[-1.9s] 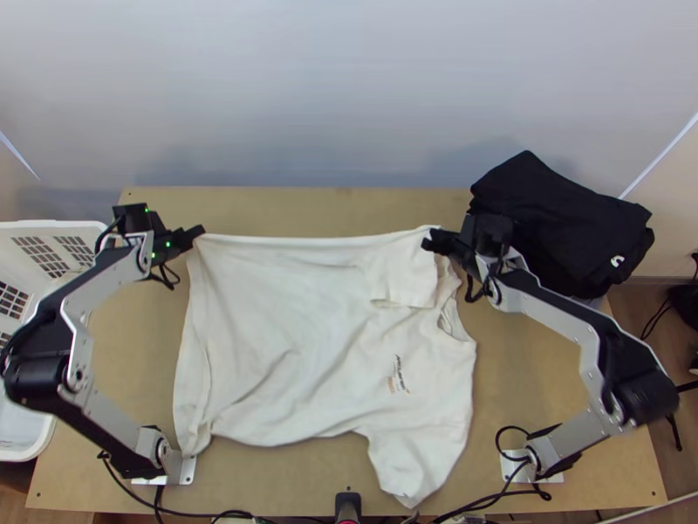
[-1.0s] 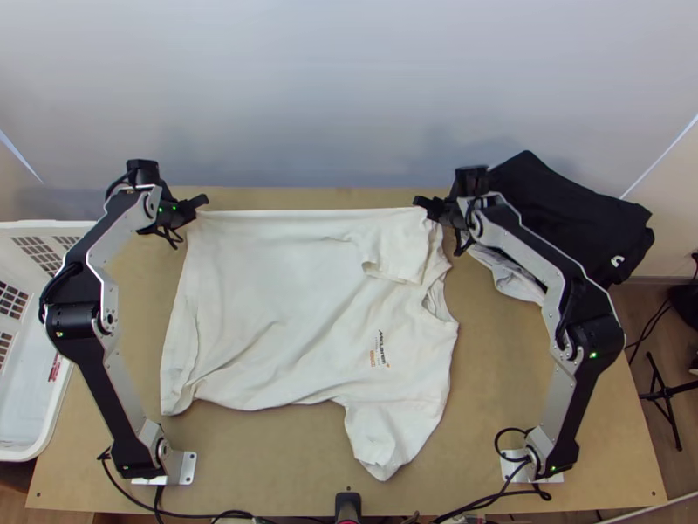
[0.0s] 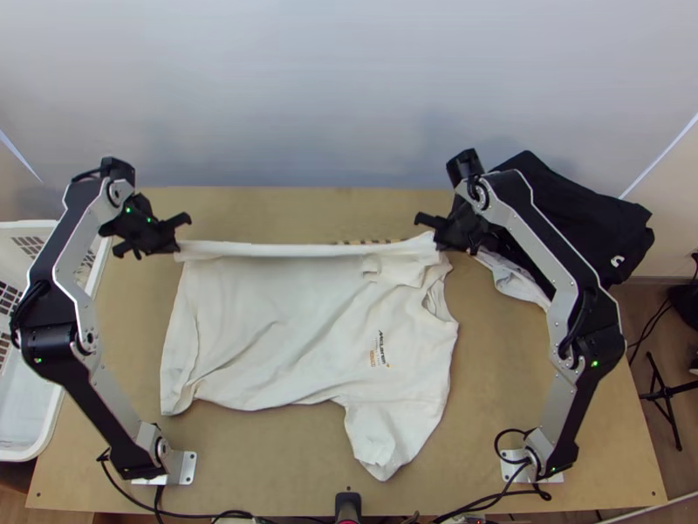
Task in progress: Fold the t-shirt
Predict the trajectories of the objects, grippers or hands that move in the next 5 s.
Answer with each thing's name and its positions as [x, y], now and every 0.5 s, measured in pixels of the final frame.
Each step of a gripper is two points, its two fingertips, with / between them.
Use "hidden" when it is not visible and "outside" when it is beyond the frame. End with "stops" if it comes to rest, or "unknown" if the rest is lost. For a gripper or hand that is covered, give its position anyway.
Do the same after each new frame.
robot's left gripper: [176, 253]/[176, 253] [177, 278]/[177, 278] [161, 290]/[190, 283] [147, 347]/[170, 354] [157, 396]/[173, 406] [168, 406]/[180, 415] [173, 408]/[173, 408] [172, 402]/[172, 402] [171, 397]/[171, 397] [168, 381]/[168, 381] [156, 377]/[156, 377]
robot's right gripper: [438, 250]/[439, 250] [435, 282]/[435, 282] [428, 301]/[459, 307] [440, 333]/[475, 338] [438, 340]/[473, 344] [436, 346]/[472, 349] [436, 373]/[472, 376] [432, 417]/[462, 416] [426, 418]/[440, 416] [435, 414]/[435, 414] [450, 402]/[450, 402]

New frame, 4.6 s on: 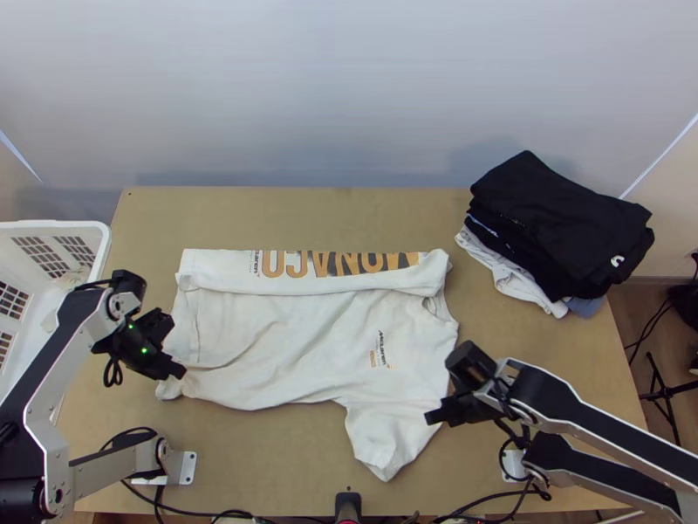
white printed t-shirt: [314, 337] [312, 328] [309, 318] [309, 304] [310, 291] [310, 290] [310, 290] [310, 290] [307, 290] [286, 285] [249, 279]
robot's left gripper: [165, 380]/[165, 380] [155, 371]/[155, 371] [161, 316]/[161, 316] [162, 267]/[162, 267] [178, 243]/[178, 243] [149, 241]/[178, 235] [143, 262]/[165, 253] [168, 290]/[187, 283] [212, 291]/[226, 286] [168, 274]/[170, 273] [173, 263]/[175, 262]
robot's right gripper: [439, 415]/[439, 415] [449, 394]/[449, 394] [438, 345]/[438, 345] [433, 278]/[434, 278] [428, 243]/[428, 243] [422, 225]/[456, 223] [437, 228]/[478, 227] [444, 226]/[487, 226] [456, 218]/[501, 220] [488, 225]/[535, 230] [490, 235]/[536, 241]

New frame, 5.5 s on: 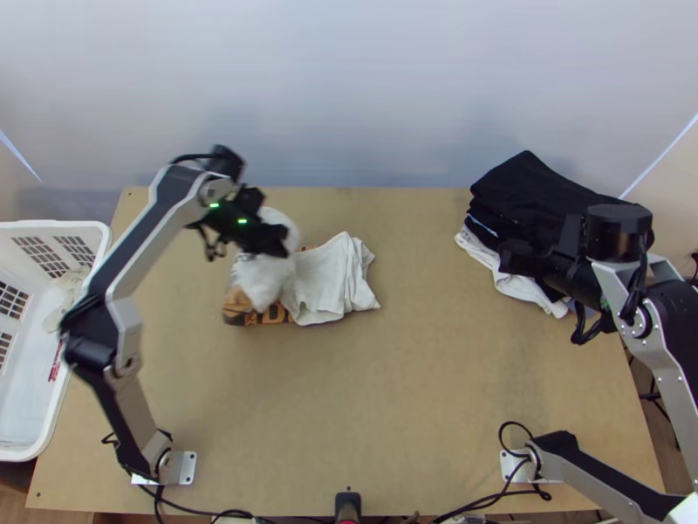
white printed t-shirt: [292, 275] [310, 276] [316, 276] [316, 276] [316, 276] [304, 277] [302, 266] [359, 209] [459, 132] [546, 95] [556, 132]
robot's left gripper: [285, 258]/[287, 258] [343, 250]/[368, 251] [321, 225]/[350, 215] [244, 205]/[273, 191] [221, 205]/[249, 189] [208, 205]/[237, 188] [186, 212]/[215, 194] [183, 214]/[211, 196] [181, 215]/[209, 198] [181, 218]/[209, 200] [187, 214]/[215, 197]
robot's right gripper: [496, 246]/[541, 254] [488, 264]/[531, 274] [417, 267]/[453, 272] [357, 251]/[385, 263] [360, 256]/[386, 269] [334, 272]/[361, 280] [320, 273]/[328, 275] [359, 195]/[362, 196] [482, 89]/[483, 92] [559, 69]/[560, 72] [570, 109]/[571, 112]

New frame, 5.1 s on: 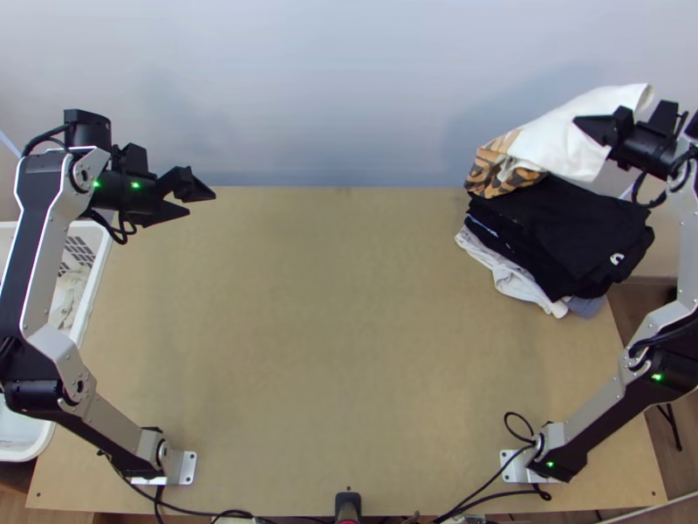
white printed t-shirt: [556, 141] [572, 163] [574, 200] [574, 208] [574, 210] [572, 215] [573, 218] [574, 218] [570, 220] stops
robot's left gripper: [188, 214]/[216, 197] [189, 211]/[217, 193] [197, 208]/[225, 191] [197, 204]/[224, 186] [181, 195]/[209, 176] [171, 194]/[201, 175] [172, 194]/[202, 175] [150, 191]/[181, 172] [131, 205]/[164, 188] [88, 204]/[125, 186] outside/[29, 184]
robot's right gripper: [573, 117]/[574, 120] [594, 148]/[595, 151] [606, 195]/[631, 216] [654, 208]/outside [592, 156]/[644, 157] [568, 207]/[610, 214] [600, 174]/[649, 182] [574, 122]/[625, 128] [529, 161]/[570, 165] [592, 109]/[650, 119] [663, 176]/outside

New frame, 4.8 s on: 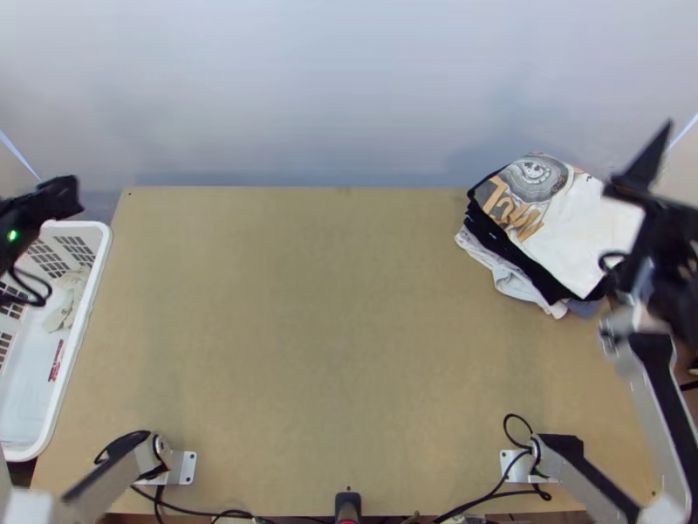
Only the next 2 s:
robot's left gripper: [34, 197]/[78, 178] outside/[0, 222] [43, 305]/[93, 289] [94, 325]/[138, 314] [100, 328]/[143, 318]
robot's right gripper: [664, 115]/outside [592, 266]/[661, 252] [506, 313]/[557, 295] [473, 328]/[514, 311] [474, 329]/[514, 313]

